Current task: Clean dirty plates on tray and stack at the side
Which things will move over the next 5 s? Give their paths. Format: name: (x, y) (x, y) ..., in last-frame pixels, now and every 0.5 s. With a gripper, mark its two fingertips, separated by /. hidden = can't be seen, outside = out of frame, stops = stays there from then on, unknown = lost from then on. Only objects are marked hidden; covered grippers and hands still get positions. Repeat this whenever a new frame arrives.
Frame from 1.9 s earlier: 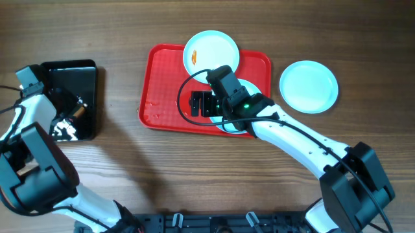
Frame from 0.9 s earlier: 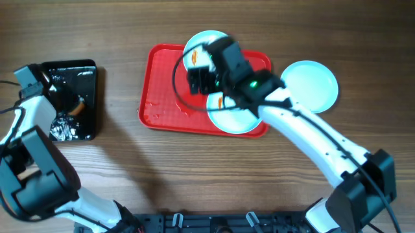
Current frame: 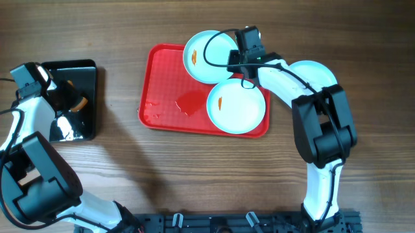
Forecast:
orange and green sponge: (75, 96) (75, 96) (75, 97) (71, 93) (60, 81) (49, 70) stops
light blue plate: (211, 57) (196, 61) (174, 90) (180, 100) (177, 100) stops
light blue plate: (236, 106) (239, 107) (241, 106) (244, 106) stops
robot's left gripper: (71, 95)/(71, 95) (71, 94)/(71, 94) (72, 94)/(72, 94) (72, 95)/(72, 95) (74, 96)/(75, 96) (44, 68)/(44, 68) (36, 71)/(36, 71) (46, 73)/(46, 73) (45, 73)/(45, 73) (41, 64)/(41, 64) (40, 62)/(40, 62)
robot's right gripper: (234, 60)/(241, 61) (222, 61)/(223, 61) (199, 107)/(200, 107) (205, 100)/(205, 100) stops

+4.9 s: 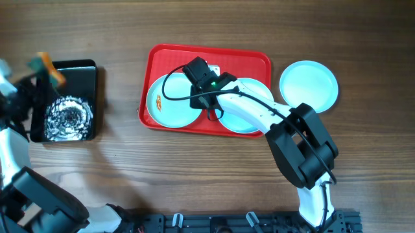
orange and green sponge: (47, 70) (39, 63) (41, 67) (45, 72) (125, 83) (177, 94) (160, 91) (176, 91) (154, 91) (160, 93) (165, 94)
light blue plate: (174, 100) (174, 100) (174, 100) (174, 100) (176, 97) (176, 94) (176, 94) (176, 95) (174, 96) (205, 63) (228, 34)
robot's left gripper: (46, 73)/(46, 73) (50, 83)/(50, 83) (49, 104)/(49, 104) (45, 77)/(45, 77) (136, 76)/(136, 76) (184, 96)/(184, 96) (156, 88)/(156, 88) (174, 90)/(174, 90) (148, 88)/(148, 88) (161, 91)/(161, 91) (164, 92)/(164, 92)
robot's right gripper: (203, 99)/(204, 99) (203, 99)/(204, 99) (203, 99)/(204, 99) (203, 99)/(203, 99) (206, 95)/(206, 95) (205, 96)/(205, 96) (203, 95)/(204, 95) (204, 95)/(204, 95) (203, 96)/(203, 96) (226, 49)/(227, 49) (247, 25)/(247, 25)

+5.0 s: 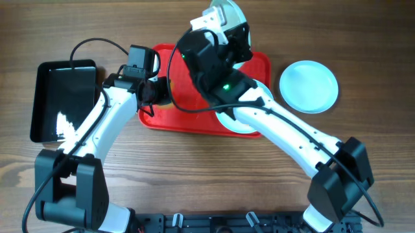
orange and green sponge: (165, 94) (165, 93) (165, 93) (165, 93) (165, 93) (165, 92) (167, 90) (184, 96) (183, 95) (185, 94) (179, 88)
light blue plate: (228, 34) (248, 53) (313, 88) (312, 87) stops
light blue plate: (244, 106) (244, 106) (244, 106) (245, 106) (246, 106) (222, 102) (193, 97) stops
robot's left gripper: (164, 92)/(164, 92) (165, 92)/(165, 92) (165, 91)/(165, 91) (165, 90)/(165, 90) (165, 90)/(165, 90) (165, 91)/(165, 90) (166, 88)/(166, 88) (187, 92)/(187, 92) (167, 93)/(167, 93) (185, 88)/(185, 88) (163, 93)/(163, 93)
robot's right gripper: (247, 25)/(247, 25) (282, 52)/(282, 52) (338, 99)/(343, 104) (262, 95)/(281, 99) (271, 104)/(277, 104) (258, 88)/(259, 88) (220, 96)/(220, 96) (216, 94)/(216, 94) stops

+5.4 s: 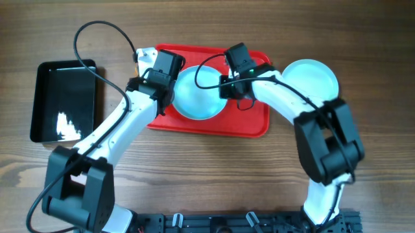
orange and green sponge: (147, 71) (169, 89) (176, 95) (176, 95) (143, 89) (85, 88) (67, 107) (64, 106) stops
light blue plate: (200, 93) (248, 49) (272, 44) (290, 66) (309, 86) stops
robot's left gripper: (146, 81)/(146, 81) (173, 90)/(173, 90) (173, 90)/(173, 90) (174, 90)/(174, 90) (172, 79)/(172, 79) (61, 91)/(62, 91) (60, 82)/(69, 66) (67, 83)/(79, 56) stops
robot's right gripper: (226, 91)/(227, 91) (292, 33)/(292, 33) (285, 27)/(285, 27) (346, 84)/(347, 84) (264, 72)/(285, 84) (202, 96)/(230, 97) (210, 99)/(240, 99) (254, 124)/(289, 125) (285, 105)/(315, 103) (302, 118)/(332, 118) (305, 118)/(341, 118)

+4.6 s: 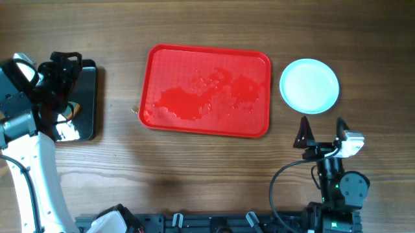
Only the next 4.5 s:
robot's left gripper: (68, 83)/(80, 56) (68, 83)/(80, 56) (98, 91)/(123, 75) (123, 114)/(155, 120) (116, 122)/(149, 126) (113, 121)/(148, 126) (108, 122)/(143, 125) stops

